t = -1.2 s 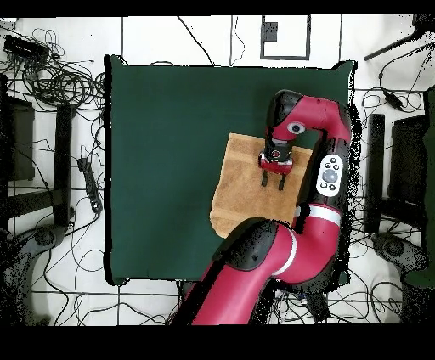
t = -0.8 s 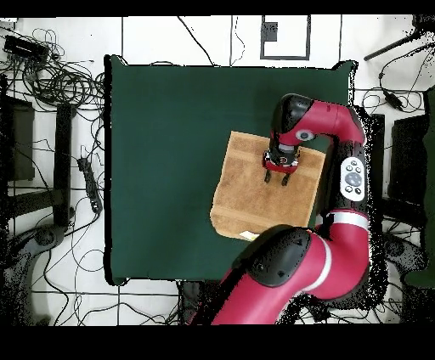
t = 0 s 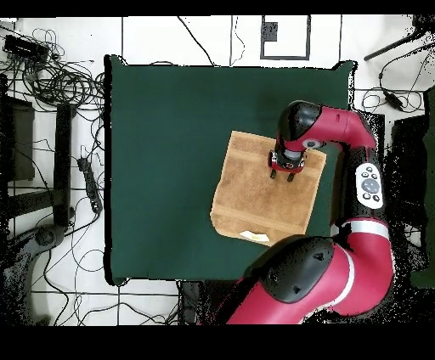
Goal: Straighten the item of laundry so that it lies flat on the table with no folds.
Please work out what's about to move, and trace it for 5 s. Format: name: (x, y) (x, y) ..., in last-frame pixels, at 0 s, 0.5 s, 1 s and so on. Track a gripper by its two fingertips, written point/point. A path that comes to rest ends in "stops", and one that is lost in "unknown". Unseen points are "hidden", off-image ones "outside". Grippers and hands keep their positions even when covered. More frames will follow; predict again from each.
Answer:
tan towel: (268, 191) (268, 187) (268, 183) (268, 177) (268, 168) (269, 161) (269, 155) (270, 152) stops
gripper: (274, 177)/(286, 179) (274, 173)/(286, 175) (274, 169)/(286, 172) (273, 162)/(286, 166) (274, 152)/(286, 155) (275, 145)/(287, 147) (275, 138)/(288, 141) (276, 134)/(288, 137) (274, 133)/(287, 135) (270, 130)/(283, 131) (274, 131)/(288, 130)

